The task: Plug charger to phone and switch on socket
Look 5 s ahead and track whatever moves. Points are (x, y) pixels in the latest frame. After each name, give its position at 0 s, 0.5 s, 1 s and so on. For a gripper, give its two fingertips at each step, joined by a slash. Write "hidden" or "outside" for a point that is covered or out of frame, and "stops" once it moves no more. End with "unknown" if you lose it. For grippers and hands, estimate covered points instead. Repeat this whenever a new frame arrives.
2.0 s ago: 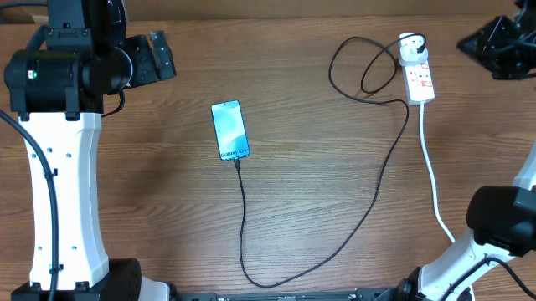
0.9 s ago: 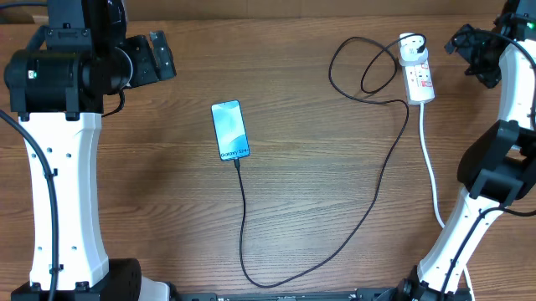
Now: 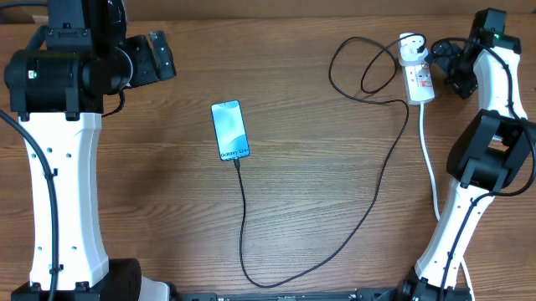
robot's right gripper: (429, 62)/(454, 86) (427, 65)/(452, 89) (426, 66)/(450, 90) (425, 67)/(450, 91) (424, 68)/(448, 93) (403, 77)/(431, 98) (406, 81)/(435, 103) (464, 61)/(471, 66) (478, 77)/(489, 83) (473, 157)/(532, 167) (446, 250)/(516, 234)

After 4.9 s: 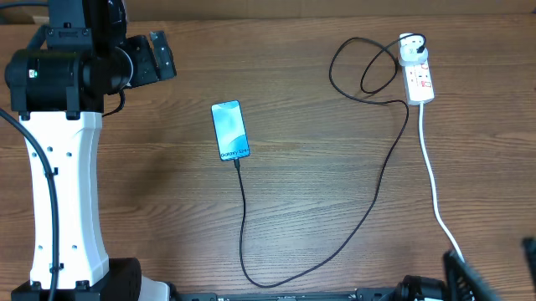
robot's left gripper: (116, 71)/(167, 56) (115, 71)/(166, 56) (115, 71)/(166, 56) (115, 71)/(166, 56) (115, 71)/(166, 56) (115, 71)/(166, 56) (83, 69)/(145, 62) (118, 133)/(177, 142) (141, 166)/(190, 173) (145, 173)/(191, 179) (145, 173)/(191, 179)
robot's right gripper: (457, 247)/(528, 233) (401, 186)/(458, 162) (360, 180)/(404, 160) (361, 177)/(403, 164) stops

